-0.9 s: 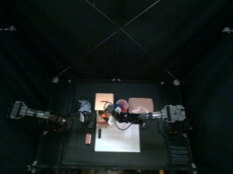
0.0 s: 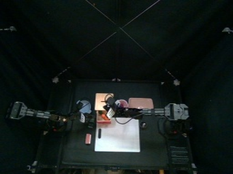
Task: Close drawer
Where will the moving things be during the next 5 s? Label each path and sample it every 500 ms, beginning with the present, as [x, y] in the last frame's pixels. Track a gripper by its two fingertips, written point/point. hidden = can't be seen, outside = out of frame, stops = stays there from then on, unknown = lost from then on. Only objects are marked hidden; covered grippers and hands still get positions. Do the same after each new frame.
wooden drawer with red front: [104, 117] [104, 117] [104, 117] [104, 117] [104, 117] [104, 117] [104, 117] [104, 116] [104, 113] [104, 109] [104, 107]
robot's left gripper: [94, 115]/[96, 117] [95, 118]/[96, 120] [95, 120]/[97, 122] [96, 124]/[98, 126] [98, 127]/[100, 129] [99, 127]/[102, 129] [100, 126]/[102, 128] [100, 124]/[103, 126] [101, 120]/[104, 122] [101, 115]/[104, 116] [101, 112]/[104, 113]
robot's right gripper: [104, 107]/[104, 106] [106, 98]/[106, 98] [104, 95]/[104, 94] [103, 90]/[104, 89] [106, 84]/[107, 84] [106, 87]/[107, 87] [106, 90]/[107, 89] [106, 91]/[107, 91] stops

